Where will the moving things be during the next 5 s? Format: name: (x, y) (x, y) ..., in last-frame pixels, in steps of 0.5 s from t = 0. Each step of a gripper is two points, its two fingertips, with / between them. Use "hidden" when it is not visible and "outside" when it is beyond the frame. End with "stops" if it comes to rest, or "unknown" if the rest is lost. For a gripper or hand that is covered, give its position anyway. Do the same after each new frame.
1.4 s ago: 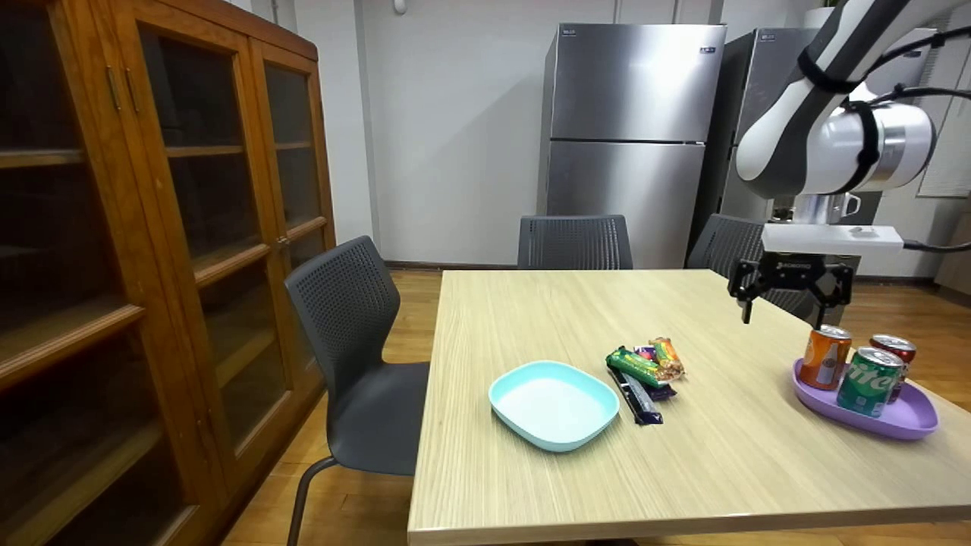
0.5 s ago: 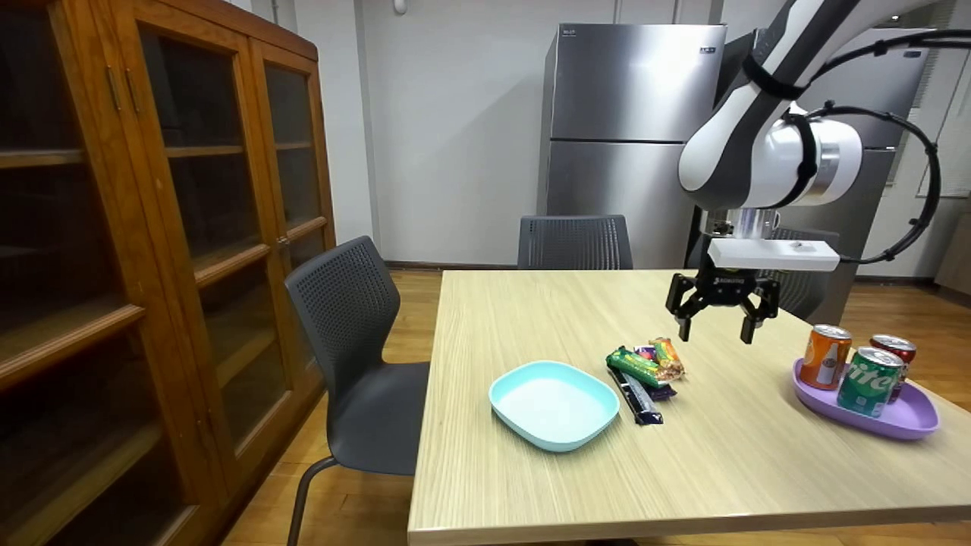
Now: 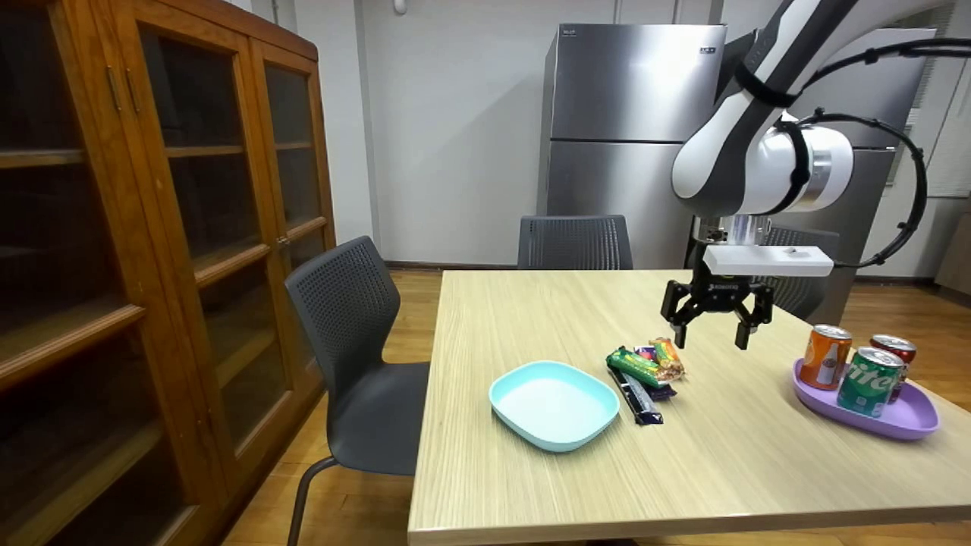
green snack bar: (640, 367) (640, 367) (640, 367) (640, 367) (640, 367) (642, 368) (639, 362) (624, 351) (598, 351) (572, 363) (553, 382)
gripper: (737, 346)/(682, 347) (730, 353)/(676, 354) (709, 355)/(660, 363) (684, 353)/(639, 364) (663, 354)/(623, 366) (644, 359)/(618, 368) (636, 356)/(619, 362) (621, 342)/(604, 348) (595, 339)/(579, 347) (562, 352)/(544, 360) (541, 370)/(523, 380)

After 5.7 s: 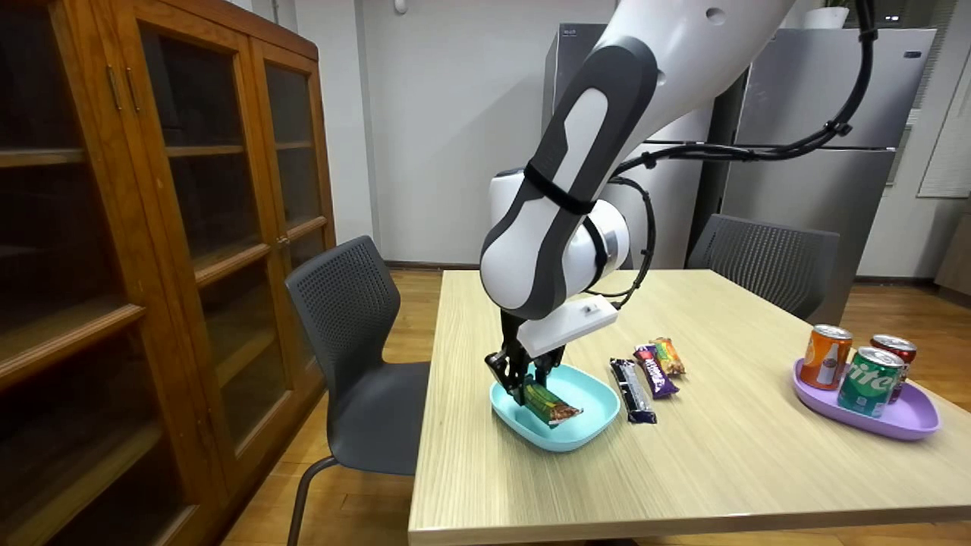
gripper: (539, 390)/(520, 401) (543, 389)/(518, 405) (562, 355)/(521, 375) (613, 330)/(572, 345) (658, 326)/(615, 337) (676, 331)/(631, 340) (671, 335)/(627, 343) (664, 349)/(618, 357) (661, 369)/(612, 374) (657, 378)/(607, 381) (656, 384)/(605, 383)

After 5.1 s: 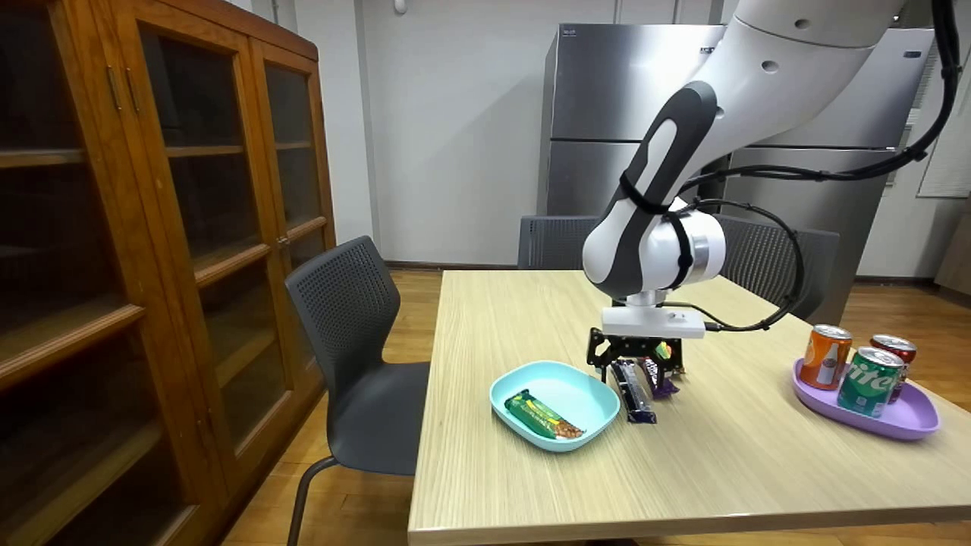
black and silver snack bar: (633, 390) (633, 389) (634, 388) (629, 370) (614, 344) (587, 354) (567, 370) (564, 386) (564, 392) (563, 398) (562, 401)
gripper: (657, 386)/(606, 385) (652, 393)/(611, 391) (639, 395)/(624, 394) (633, 378)/(619, 377) (619, 350)/(605, 351) (591, 355)/(578, 359) (562, 366)/(550, 372) (565, 381)/(553, 387) (565, 393)/(554, 400) (566, 394)/(555, 402) (575, 383)/(544, 404)

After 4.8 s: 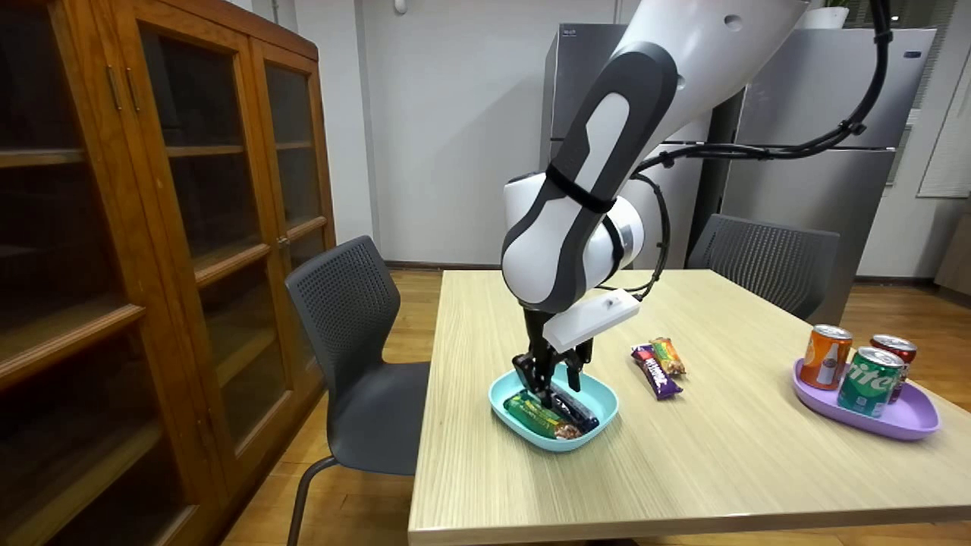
purple protein bar: (655, 372) (655, 372) (655, 372) (655, 372) (655, 372) (655, 372) (655, 372) (655, 372) (649, 372) (636, 367) (622, 351)
gripper: (572, 389)/(549, 404) (582, 370)/(543, 394) (602, 352)/(562, 372) (625, 346)/(582, 359) (644, 348)/(597, 354) (653, 351)/(606, 355) (659, 354)/(613, 356) (659, 361)/(613, 363) (650, 366)/(618, 367) (636, 365)/(628, 365) (623, 352)/(615, 352)

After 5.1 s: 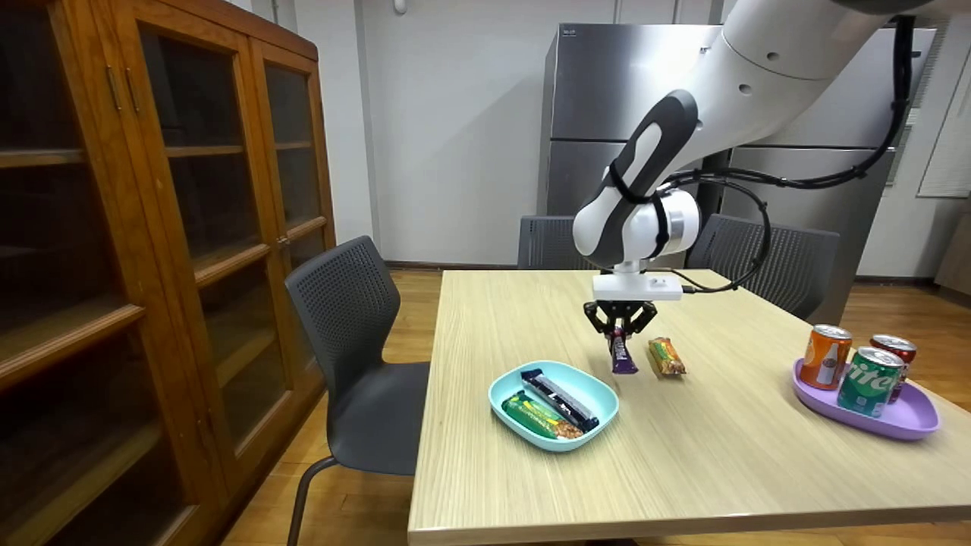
purple protein bar: (621, 347) (598, 342) (575, 356) (576, 371) (582, 380) (587, 388) (583, 391) stops
gripper: (621, 349)/(613, 349) (599, 340)/(591, 341) (574, 352)/(566, 354) (571, 363)/(564, 367) (578, 377)/(572, 382) (580, 383)/(573, 388) (584, 379)/(565, 392) (600, 350)/(562, 373) (628, 332)/(588, 351) (657, 335)/(613, 347) (676, 342)/(630, 347)

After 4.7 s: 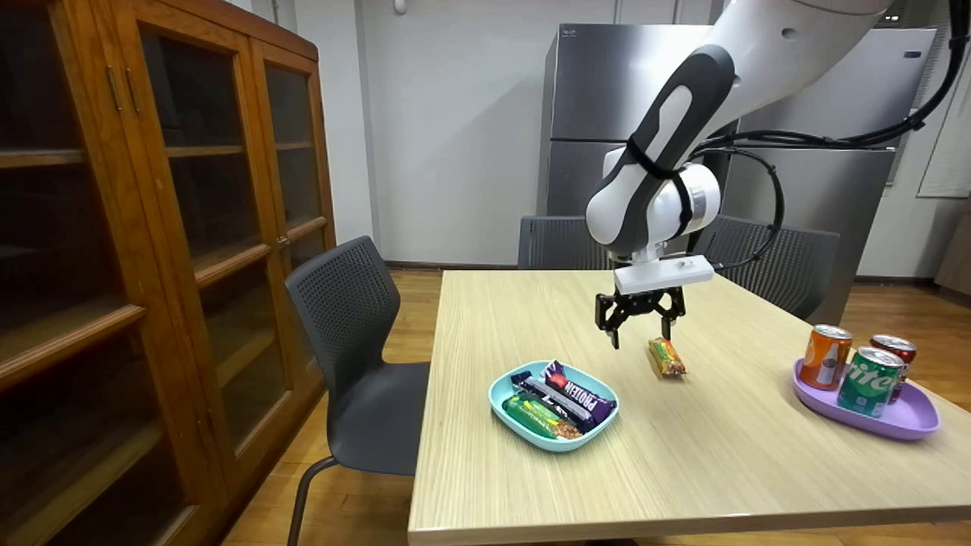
orange snack bar: (666, 358) (666, 358) (666, 358) (665, 357) (656, 355) (635, 350) (609, 342) (584, 335) (563, 348) (556, 373) (557, 381)
gripper: (663, 337)/(618, 347) (682, 343)/(635, 346) (682, 346)/(636, 345) (675, 350)/(631, 348) (664, 354)/(637, 352) (652, 345)/(632, 343) (628, 319)/(608, 318) (592, 322)/(573, 323) (566, 341)/(546, 346) (556, 364)/(536, 371) (558, 373)/(538, 382)

